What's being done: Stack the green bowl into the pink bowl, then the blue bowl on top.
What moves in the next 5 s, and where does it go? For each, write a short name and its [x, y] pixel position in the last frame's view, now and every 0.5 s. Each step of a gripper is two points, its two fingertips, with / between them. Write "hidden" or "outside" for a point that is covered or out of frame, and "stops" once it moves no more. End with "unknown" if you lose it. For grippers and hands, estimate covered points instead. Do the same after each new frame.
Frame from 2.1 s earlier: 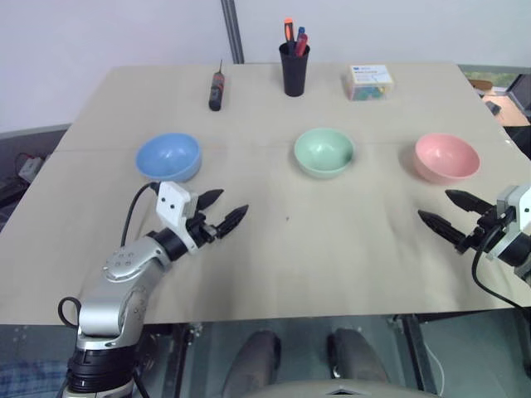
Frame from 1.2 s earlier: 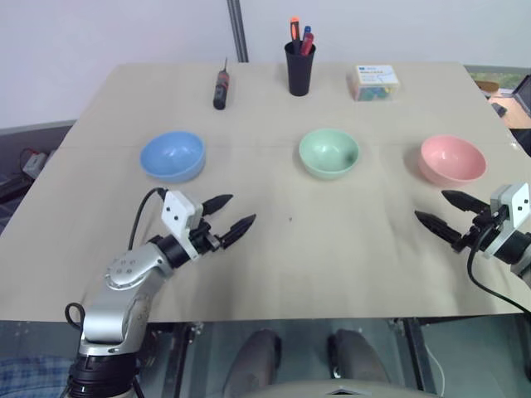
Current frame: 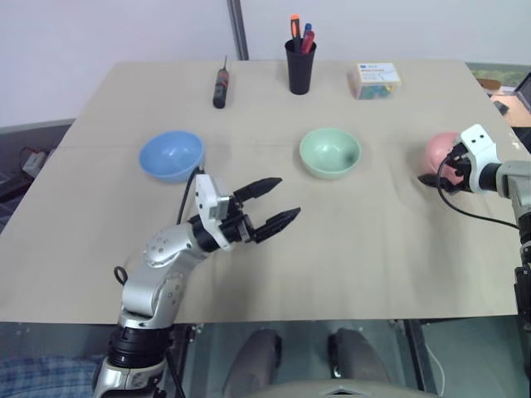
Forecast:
pink bowl: [455, 158] [439, 162] [386, 183] [332, 208] [329, 211] [326, 211] [325, 217] [324, 223] stops
green bowl: [330, 153] [325, 153] [325, 153] [329, 153] [329, 152] [324, 152] [324, 148] [324, 143] [323, 141] [329, 136] [332, 178]
blue bowl: [172, 156] [167, 158] [167, 158] [171, 156] [170, 155] [163, 156] [161, 157] [158, 158] [157, 158] [159, 158] [162, 156]
left gripper: [282, 179]/[301, 208] [280, 183]/[298, 211] [273, 187]/[292, 215] [270, 187]/[288, 215] [261, 177]/[280, 202] [237, 159]/[262, 180] [231, 166]/[257, 186] [226, 172]/[251, 192] [235, 171]/[258, 192] [246, 168]/[267, 192] [241, 160]/[263, 185]
right gripper: [444, 157]/[417, 177] [425, 176]/[412, 185] [383, 202]/[374, 211] [329, 223]/[326, 247] [320, 182]/[318, 222] [322, 125]/[304, 157] [314, 141]/[302, 161] [307, 157]/[300, 165] [315, 158]/[307, 169] [327, 160]/[317, 174] [345, 170]/[337, 195]

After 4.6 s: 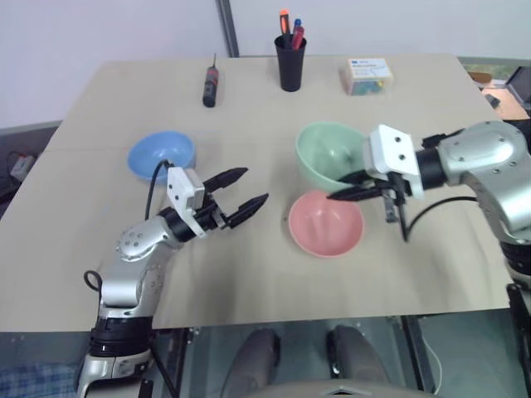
green bowl: [334, 158] [332, 183] [331, 209] [330, 220] stops
blue bowl: [161, 157] [163, 156] [164, 156] [165, 155] [165, 155] [164, 155] [164, 152] [173, 145] [236, 143] [310, 167] [328, 195]
left gripper: [248, 168]/[269, 193] [239, 158]/[262, 182] [231, 148]/[254, 172] [202, 141]/[229, 163] [172, 145]/[201, 164] [166, 148]/[197, 170] [173, 155]/[196, 171] [191, 160]/[200, 165] [247, 164]/[254, 170] [304, 196]/[308, 205] [293, 191]/[303, 211]
right gripper: [337, 180]/[326, 197] [347, 167]/[340, 194] [357, 155]/[353, 190] [374, 136]/[370, 175] [382, 140]/[375, 174] [383, 153]/[374, 183] [383, 155]/[373, 185] [383, 149]/[374, 180] [384, 143]/[376, 176] [384, 146]/[376, 180] [395, 158]/[386, 189]

